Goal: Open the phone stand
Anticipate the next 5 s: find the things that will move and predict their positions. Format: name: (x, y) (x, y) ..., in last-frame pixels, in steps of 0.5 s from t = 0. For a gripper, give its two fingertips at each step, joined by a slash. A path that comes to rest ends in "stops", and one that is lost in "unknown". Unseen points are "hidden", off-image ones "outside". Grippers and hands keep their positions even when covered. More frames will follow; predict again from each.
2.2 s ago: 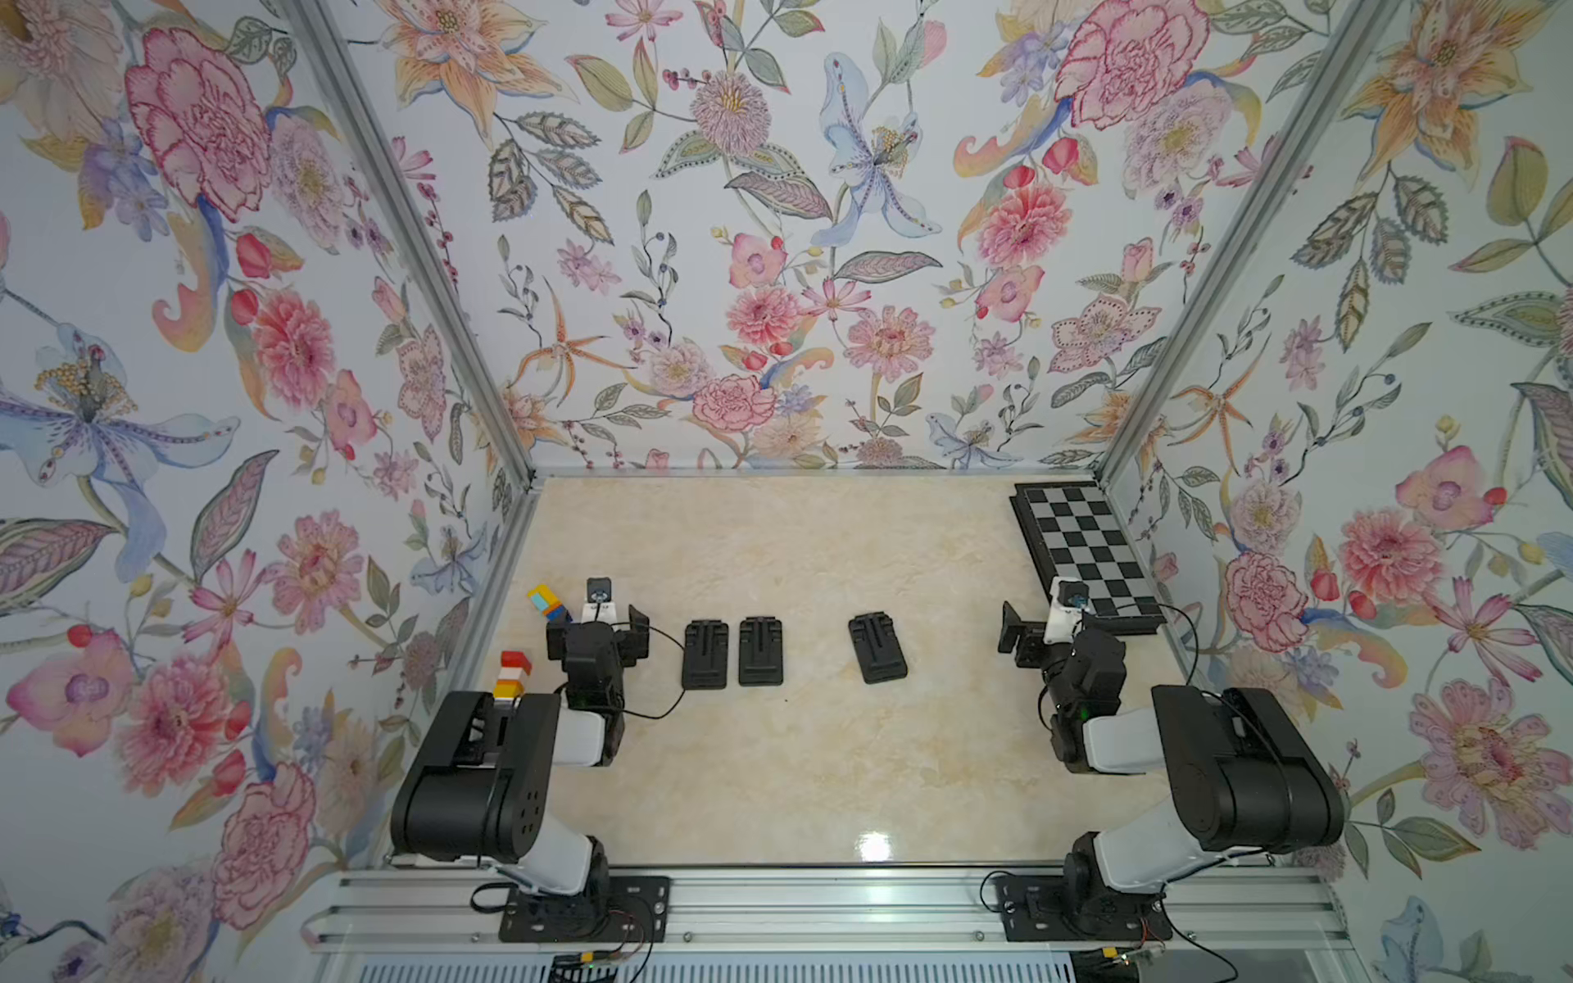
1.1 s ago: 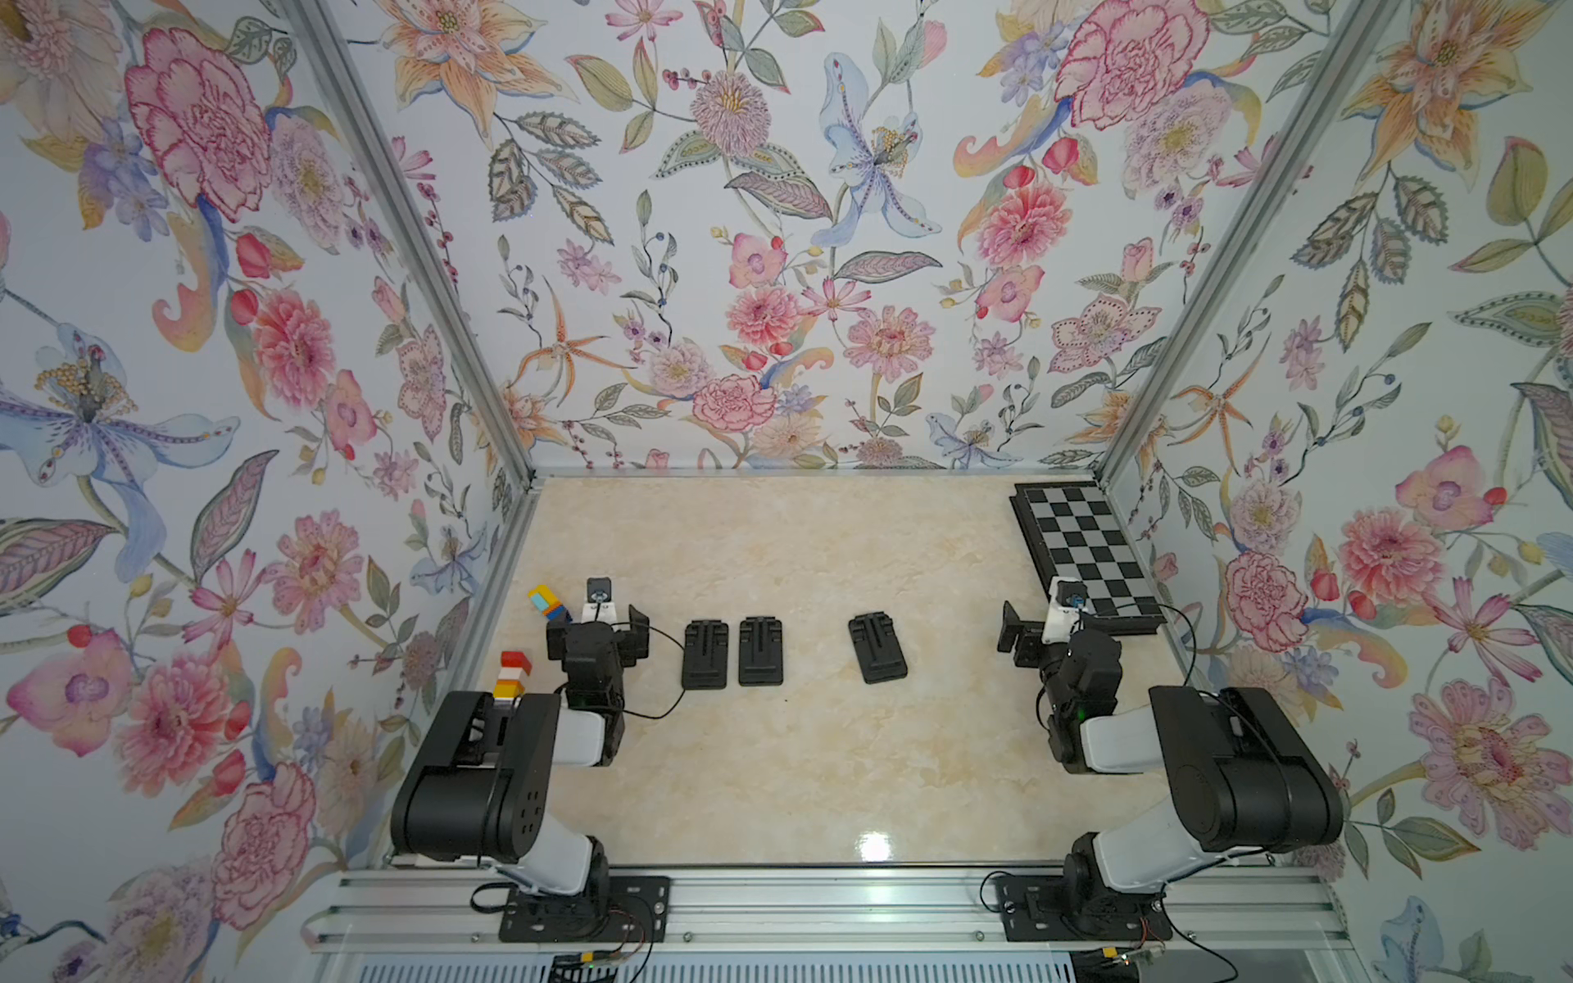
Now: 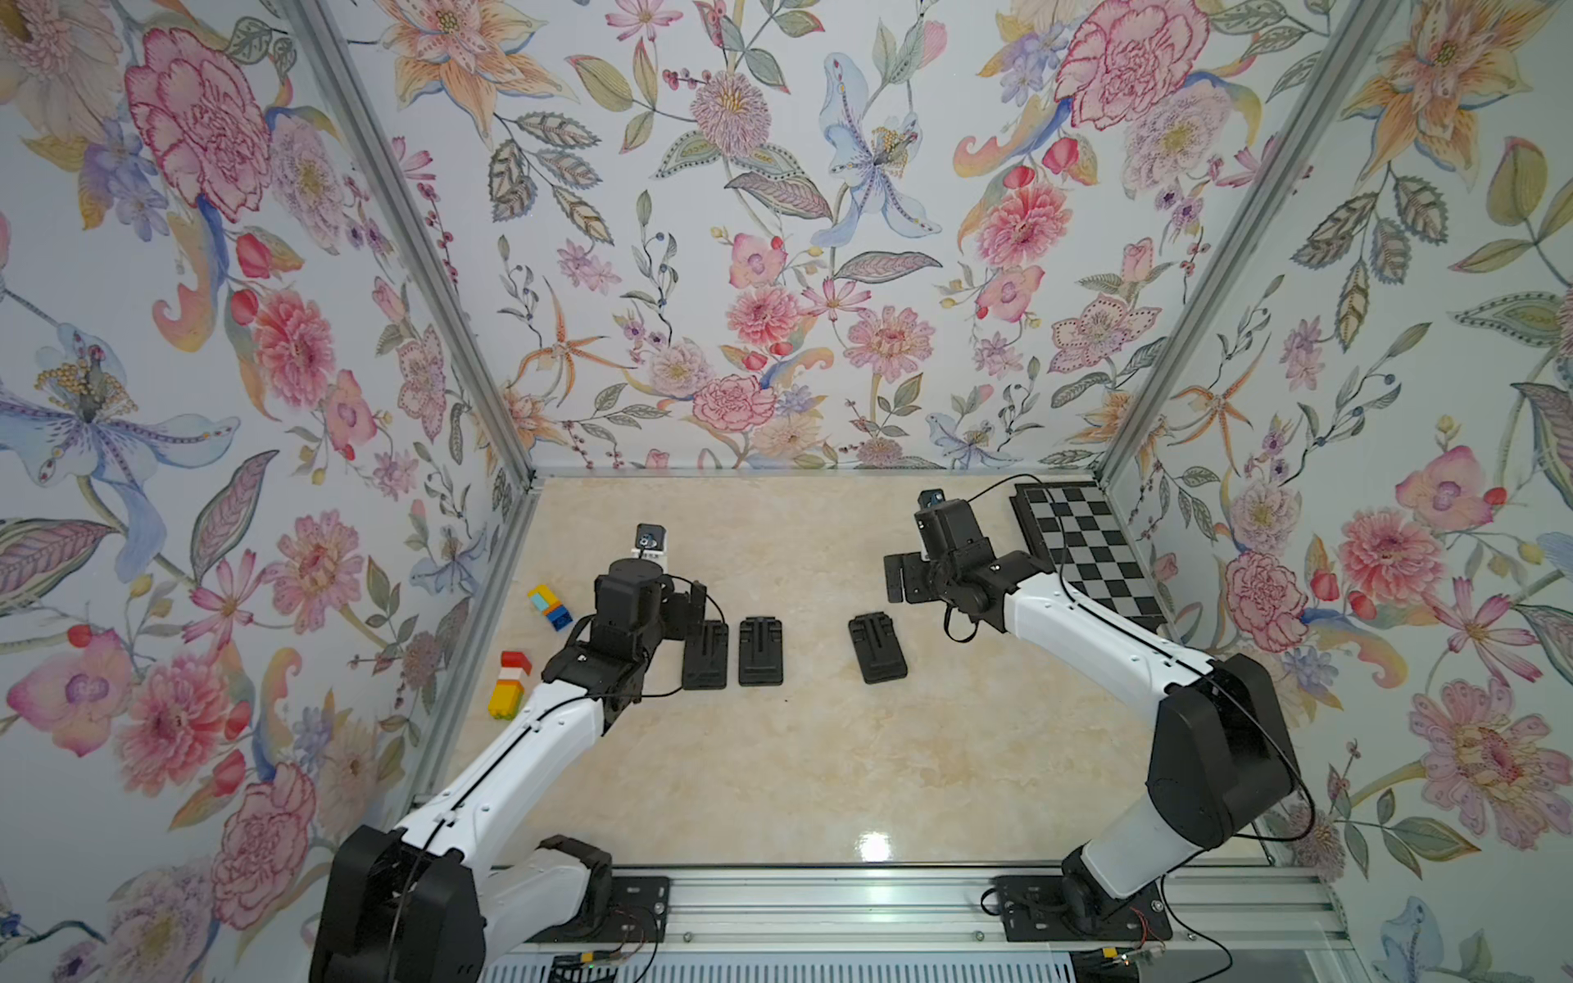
black folding phone stand: (877, 646) (877, 646) (877, 646) (877, 646) (877, 628) (868, 563) (855, 513) (841, 488) (825, 471) (813, 467) (804, 468)
robot's left gripper: (634, 580)/(697, 586) (673, 614)/(735, 624) (679, 624)/(740, 633) (680, 625)/(741, 635) (694, 603)/(755, 613) (720, 550)/(774, 553) (755, 526)/(792, 519) (768, 495)/(791, 478) (777, 503)/(790, 480) (786, 491)/(788, 467) (787, 488)/(784, 464)
robot's right gripper: (891, 573)/(952, 566) (869, 643)/(902, 639) (869, 650)/(892, 647) (873, 649)/(888, 647) (874, 634)/(888, 632) (871, 557)/(882, 560) (858, 512)/(864, 518) (849, 469)/(850, 477) (828, 466)/(829, 475) (816, 471)/(817, 480) (804, 468)/(805, 477)

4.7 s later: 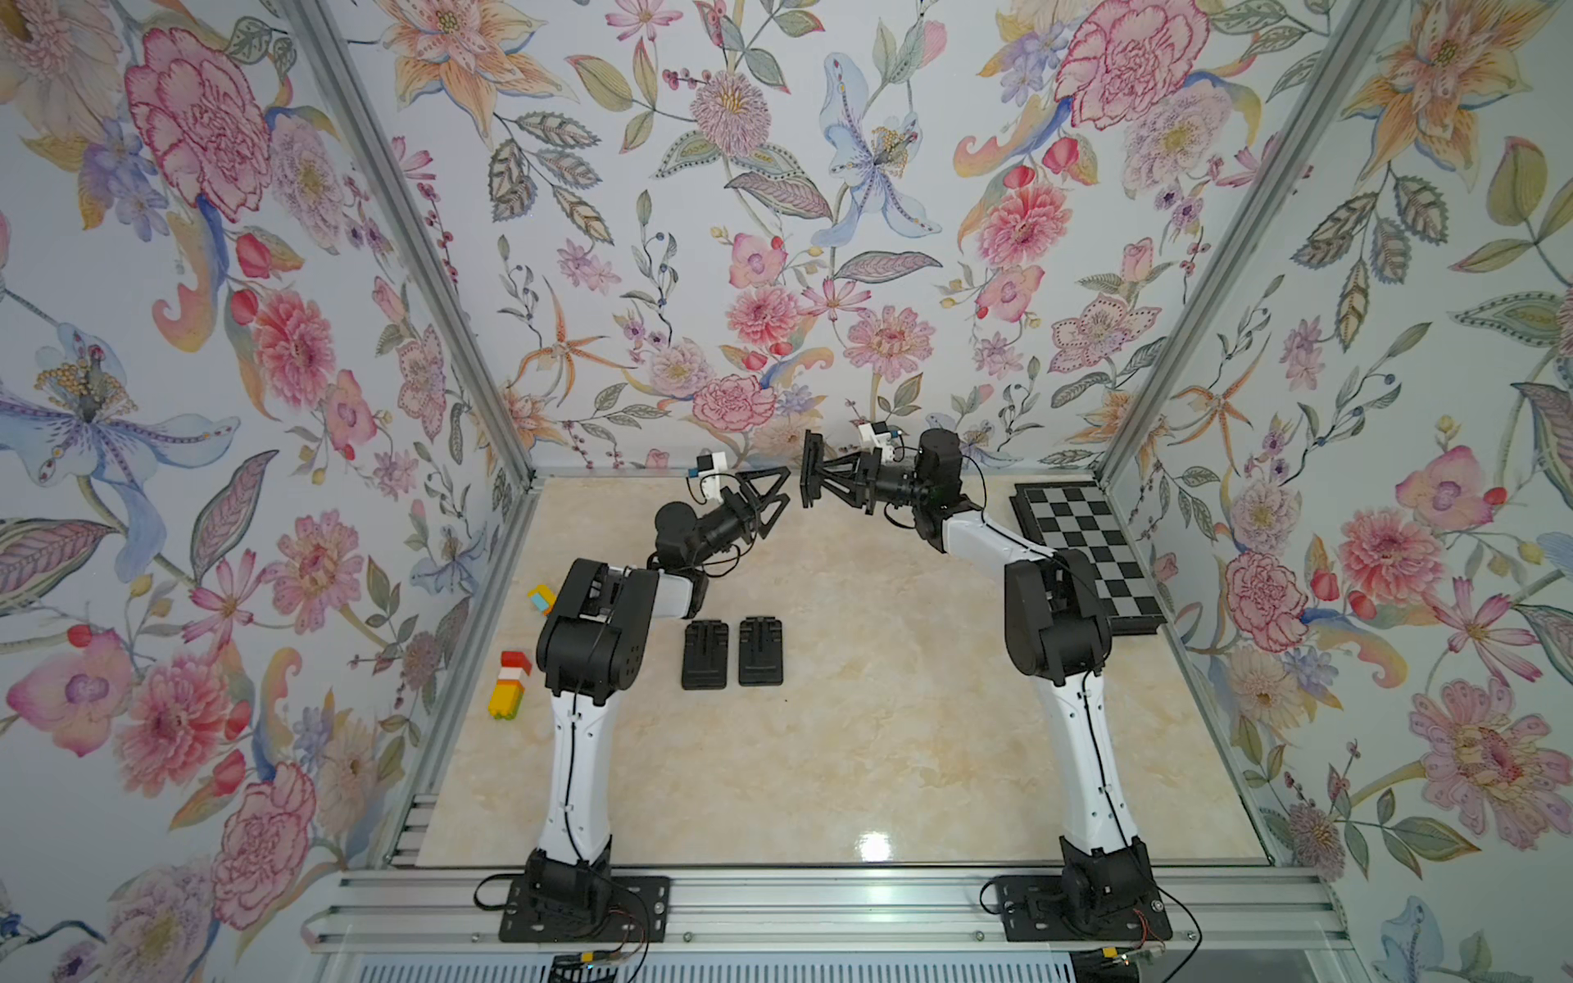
black folding phone stand: (811, 467) (799, 469) (796, 472) (786, 476) (786, 478) (786, 481) (788, 482) (789, 482) (782, 482) (768, 482) (772, 489)
robot's left gripper: (787, 495)/(786, 470) (788, 490)/(784, 466) (788, 497)/(784, 472) (787, 498)/(783, 477) (787, 500)/(783, 478) (786, 500)/(782, 479) (779, 500)/(774, 479) (776, 505)/(771, 483) (772, 504)/(767, 483) (745, 506)/(741, 484) (749, 510)/(751, 487)
robot's right gripper: (814, 468)/(815, 477) (801, 470)/(801, 479) (798, 473)/(798, 482) (787, 479)/(788, 487) (790, 482)/(790, 490) (791, 482)/(791, 491) (795, 484)/(795, 492) (802, 488)/(802, 496) (809, 481)/(809, 489) (837, 443)/(835, 467) (826, 438)/(841, 452)

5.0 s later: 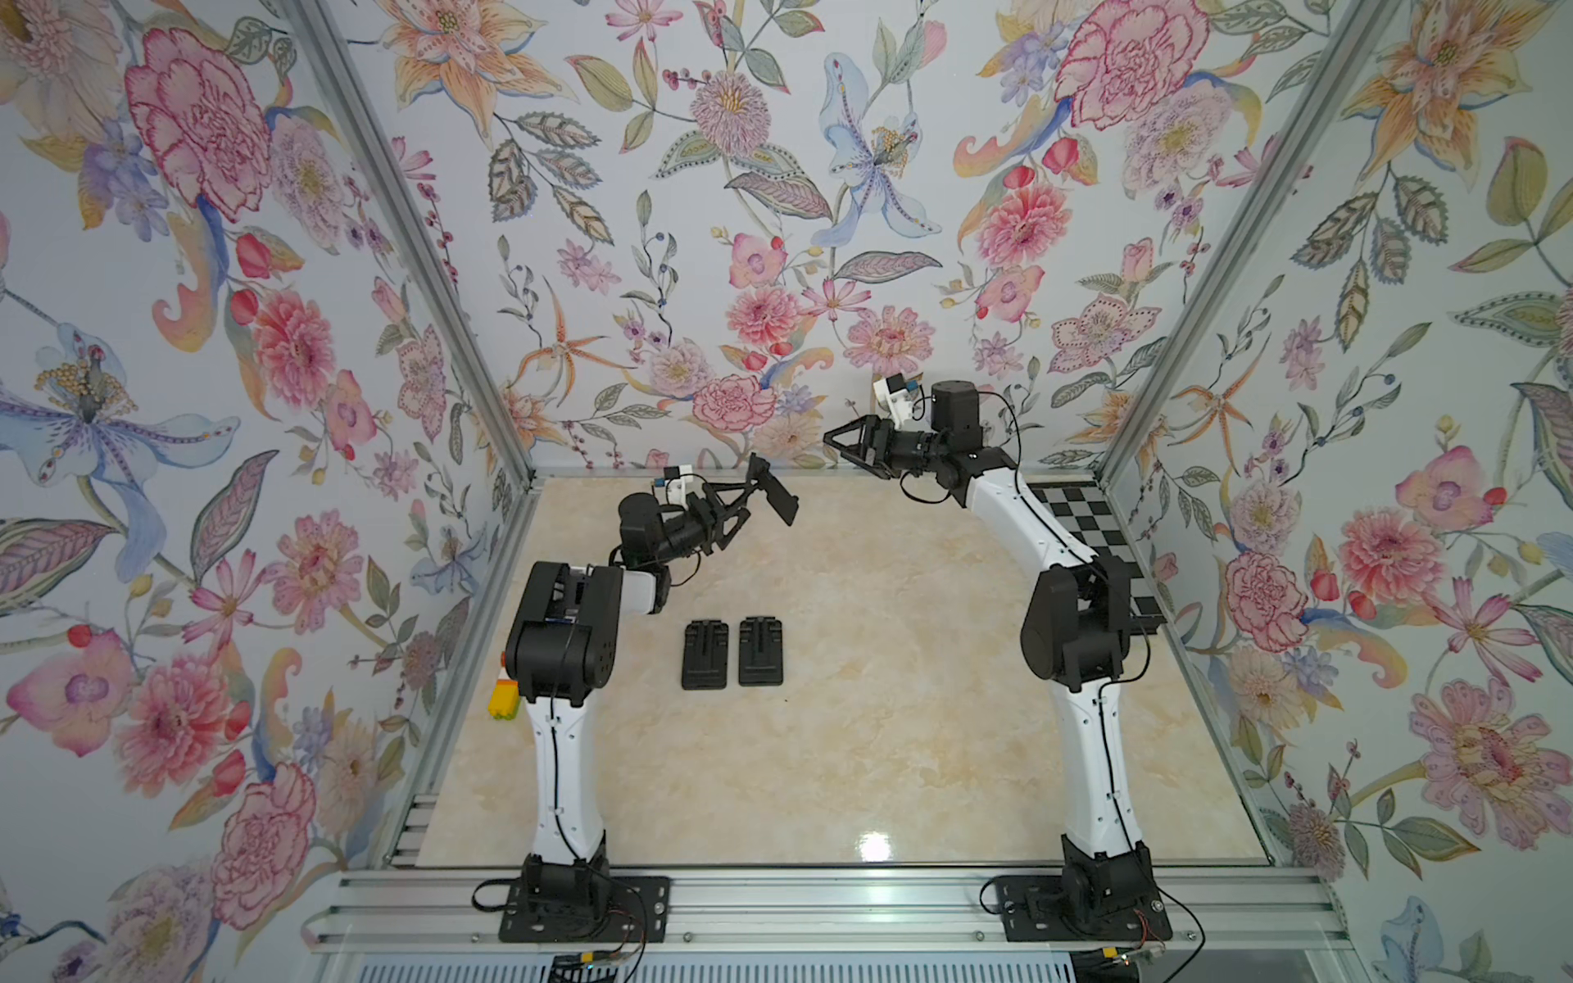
black folding phone stand: (772, 489) (784, 504) (791, 511) (793, 515) (794, 516) (794, 514) (794, 511) (796, 516) (794, 524) (791, 532) (788, 540)
robot's left gripper: (749, 510)/(751, 487) (759, 522)/(769, 499) stops
robot's right gripper: (826, 438)/(841, 452) (804, 468)/(828, 467) (796, 487)/(813, 483) (796, 503)/(811, 500) (796, 515)/(806, 512) (798, 519)/(803, 517) (799, 517)/(801, 517) (795, 523)/(797, 522) (786, 537)/(787, 536) (782, 539)/(783, 538) (780, 549)/(782, 548)

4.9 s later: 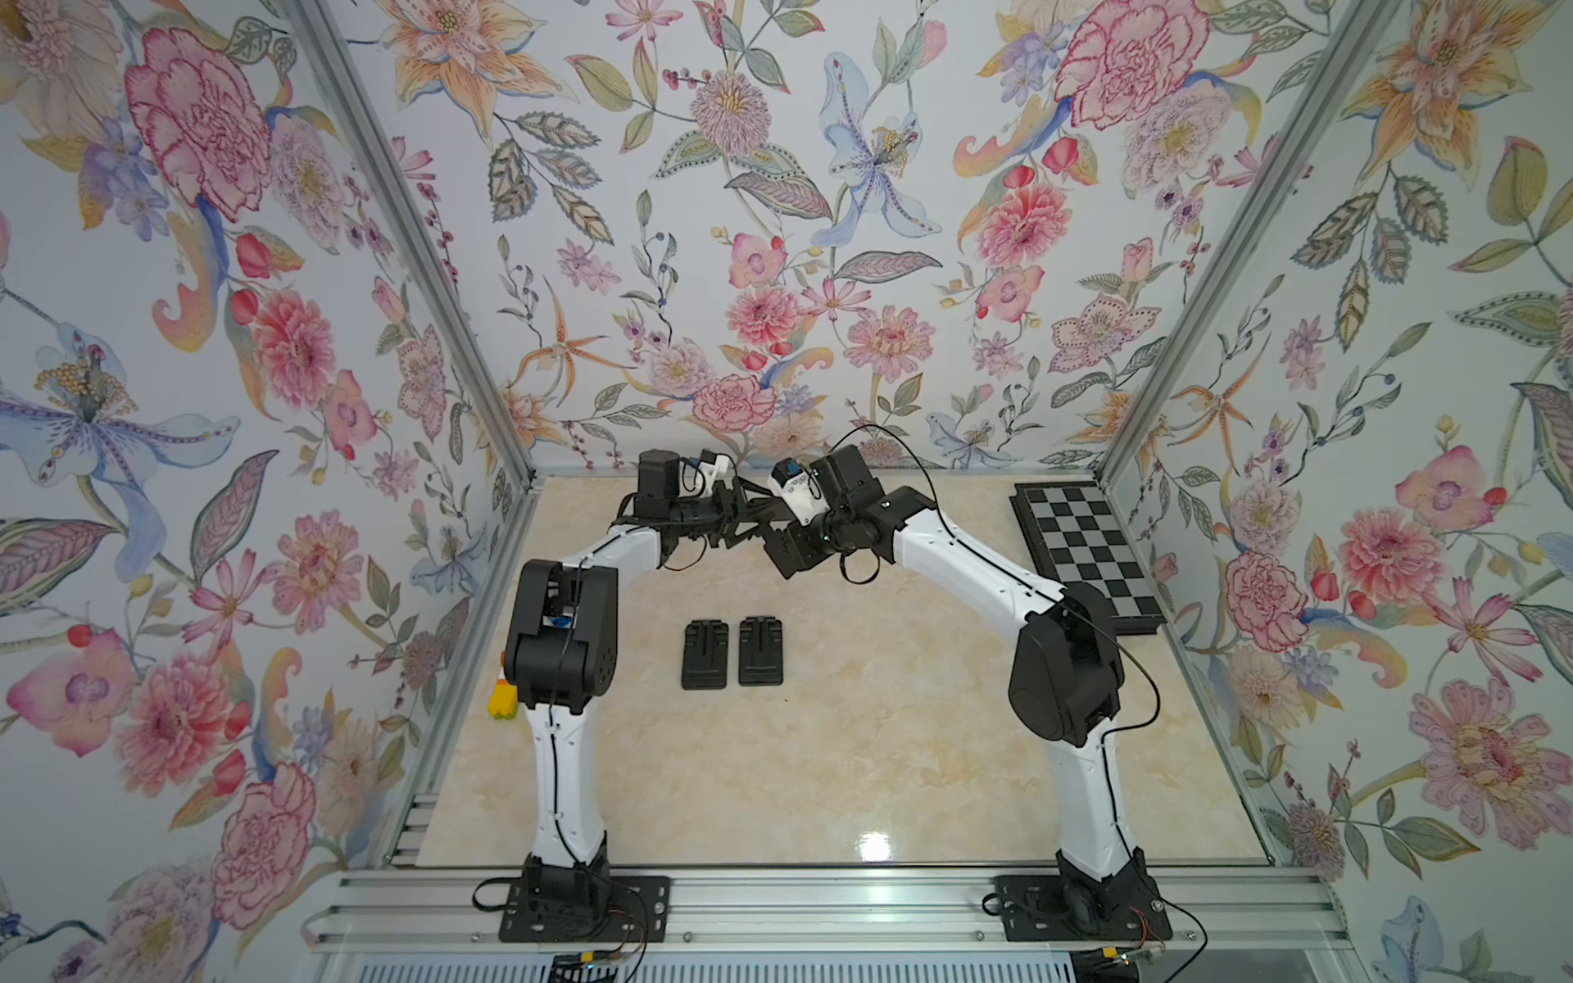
black folding phone stand: (789, 538) (782, 546) (779, 548) (805, 528) (829, 501) (855, 489) (860, 520) (858, 537) stops
robot's left gripper: (765, 520)/(776, 497) (766, 519)/(777, 496) (766, 520)/(777, 497) (749, 504)/(766, 480) (703, 490)/(733, 465) (721, 498)/(769, 489) (720, 511)/(771, 505) (720, 514)/(770, 510) (718, 521)/(770, 517) (711, 536)/(764, 533) (684, 572)/(740, 569)
robot's right gripper: (780, 547)/(782, 546) (775, 555)/(777, 554) (772, 557)/(774, 556) (781, 544)/(783, 543) (834, 508)/(836, 508) (866, 492)/(867, 494) (864, 503)/(864, 505) (872, 505)/(872, 513) (882, 483)/(880, 517) (893, 496)/(912, 540) (814, 550)/(866, 568)

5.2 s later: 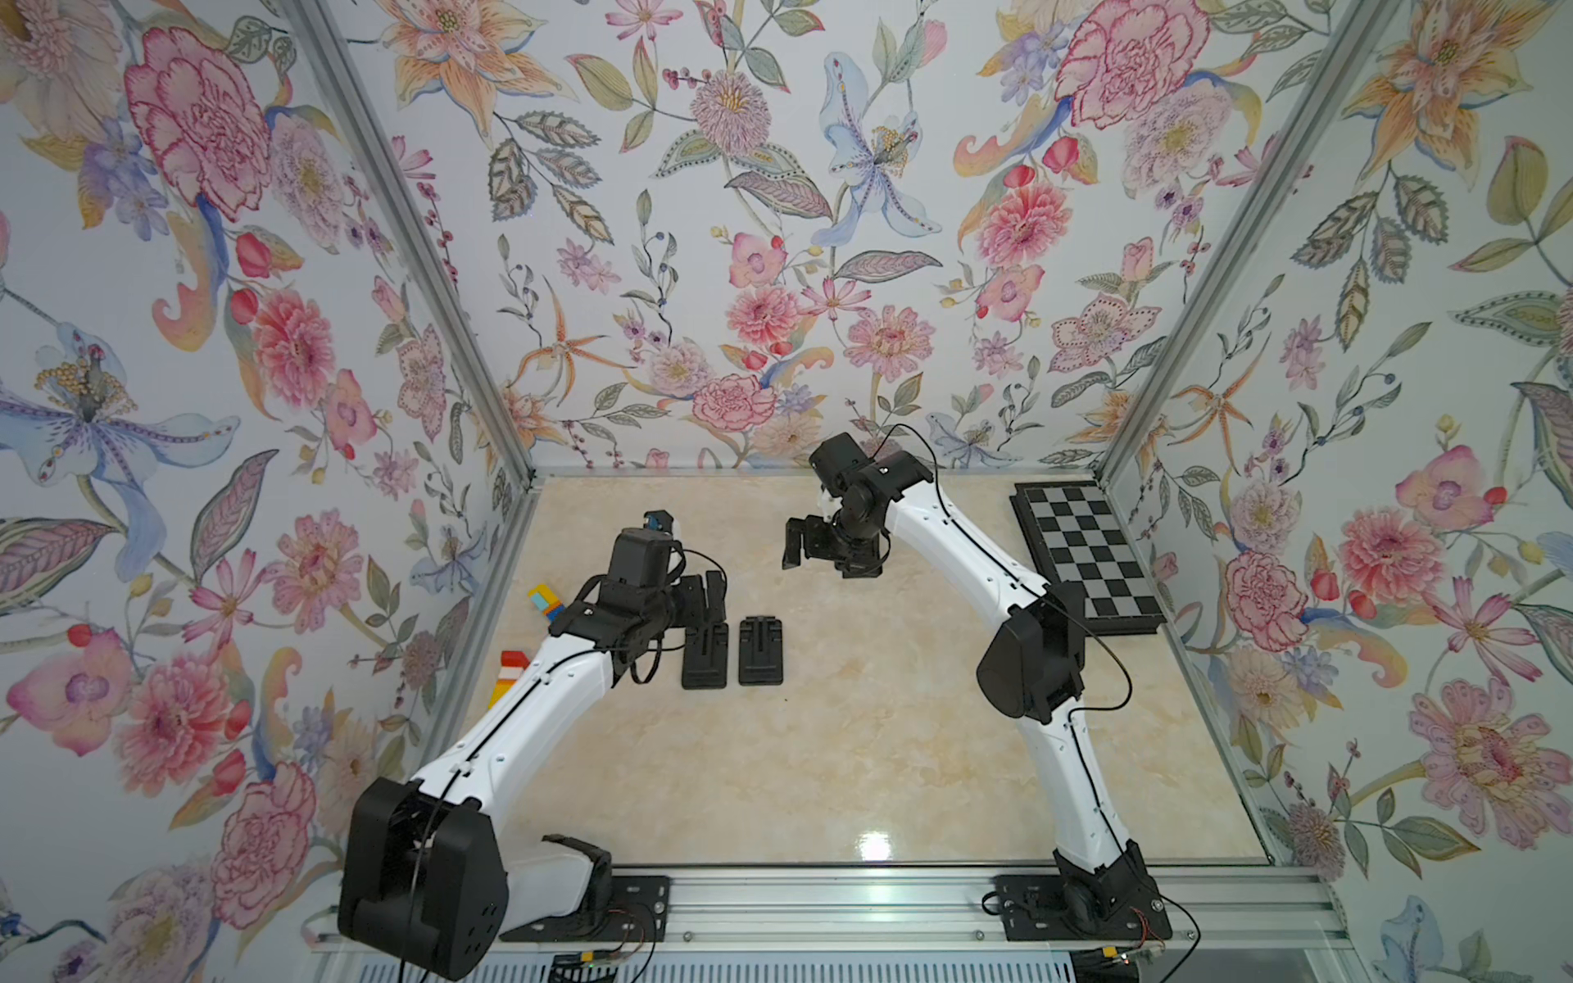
black folding phone stand: (762, 651) (762, 651) (762, 651) (762, 651) (763, 649) (764, 644) (795, 581) (821, 522) (828, 490) (828, 464) (820, 460)
robot's left gripper: (666, 593)/(725, 589) (622, 644)/(685, 634) (609, 666)/(674, 655) (609, 667)/(674, 656) (609, 670)/(673, 659) (615, 656)/(679, 647) (677, 586)/(735, 579) (734, 541)/(777, 525) (765, 521)/(790, 502) (783, 508)/(801, 490) (788, 492)/(801, 474)
robot's right gripper: (787, 566)/(843, 575) (756, 628)/(807, 623) (756, 646)/(790, 638) (753, 656)/(776, 650) (757, 657)/(769, 654) (761, 651)/(773, 648) (793, 574)/(804, 574) (822, 519)/(831, 523) (838, 496)/(843, 502) (831, 468)/(831, 476) (827, 465)/(827, 472)

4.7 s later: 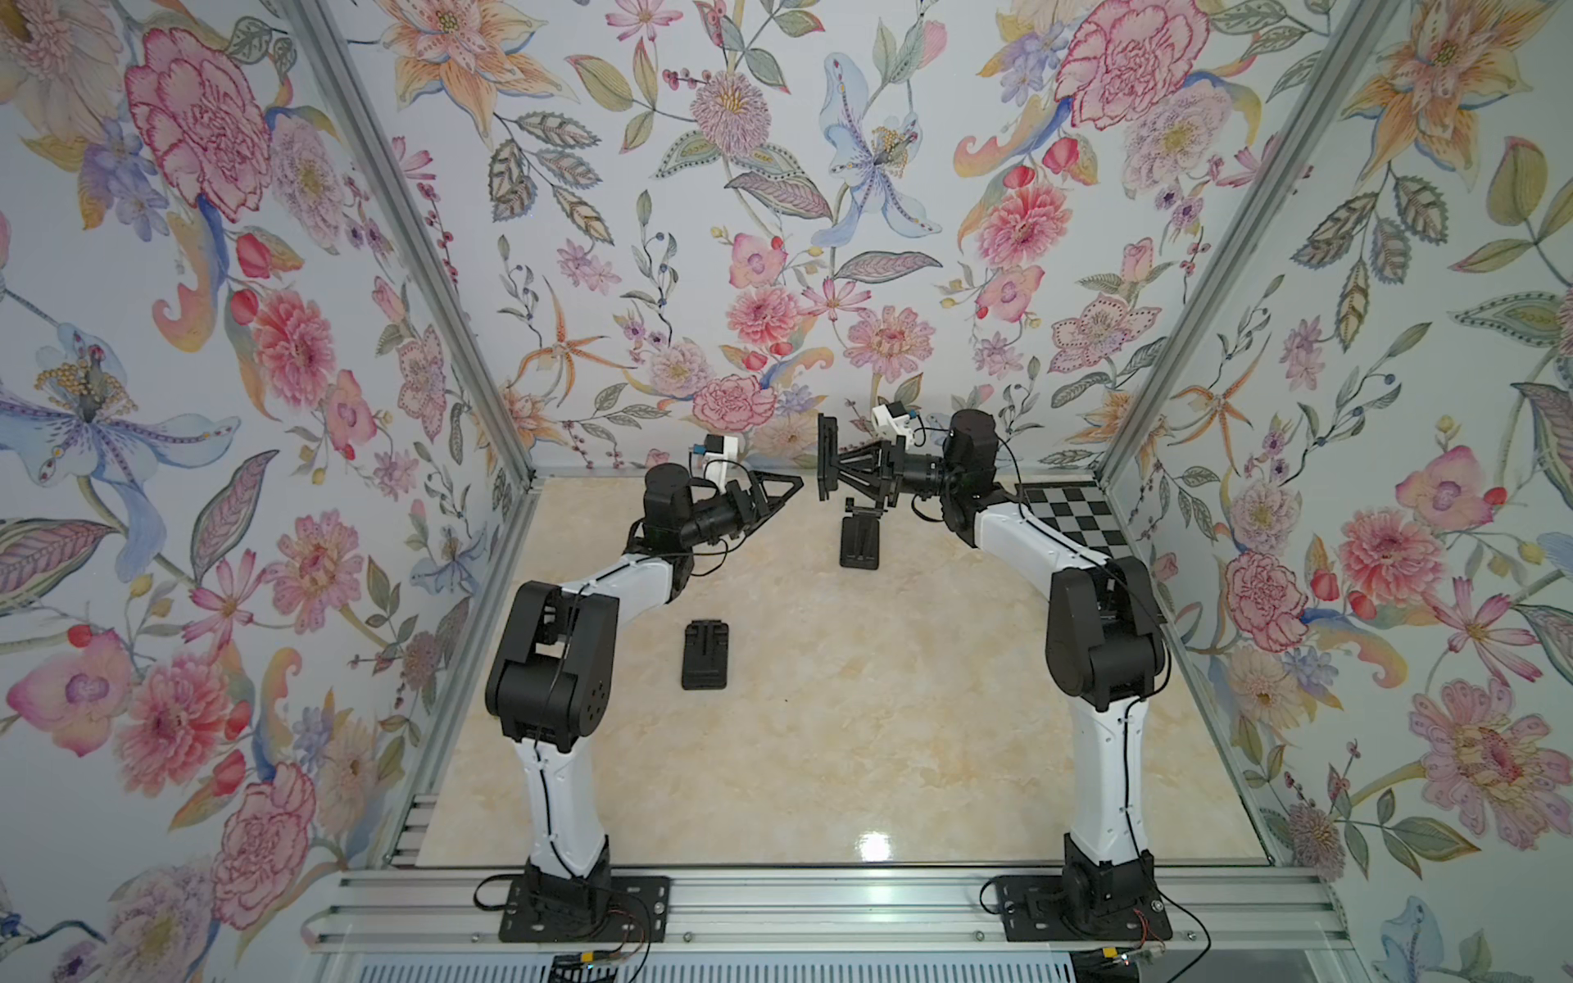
black folding phone stand: (828, 457) (815, 461) (802, 465) (795, 467) (791, 466) stops
robot's left gripper: (786, 501)/(802, 483) (791, 490)/(802, 472) (793, 491)/(803, 472) (796, 491)/(804, 472) (794, 493)/(800, 475) (791, 494)/(794, 475) (786, 502)/(790, 483) (785, 502)/(788, 483) (774, 498)/(776, 479) stops
robot's right gripper: (831, 463)/(831, 470) (819, 470)/(819, 477) (801, 476)/(801, 484) (800, 473)/(799, 481) (796, 475)/(796, 482) (795, 474)/(794, 481) (792, 483)/(792, 490) (793, 484)/(792, 491) stops

